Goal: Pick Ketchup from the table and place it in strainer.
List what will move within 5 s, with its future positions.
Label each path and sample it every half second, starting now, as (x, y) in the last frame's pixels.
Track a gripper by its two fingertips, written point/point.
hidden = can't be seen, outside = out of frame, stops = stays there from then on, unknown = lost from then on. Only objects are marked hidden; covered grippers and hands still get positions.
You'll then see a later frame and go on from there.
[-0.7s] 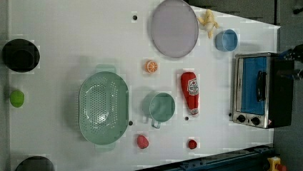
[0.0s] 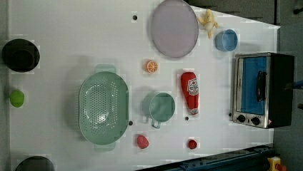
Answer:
red ketchup bottle: (190, 92) (190, 92) (190, 92) (190, 92) (190, 92) (189, 92) (197, 89) (202, 86) (206, 84) (140, 104) (108, 109)
robot gripper: (285, 86)/(297, 83) (254, 87)/(267, 85) (222, 88)/(236, 87) (201, 90)/(215, 89) (187, 93)/(201, 91) (183, 94)/(194, 93) (190, 91)/(200, 90) (193, 90)/(205, 89) (195, 88)/(209, 88) (129, 107)/(144, 107) (98, 110)/(116, 110)

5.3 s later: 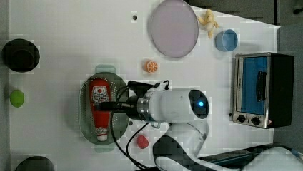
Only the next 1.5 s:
robot gripper: (94, 107)/(114, 107) (139, 101)/(158, 103) (202, 97)/(225, 108) (262, 67)/(272, 90)

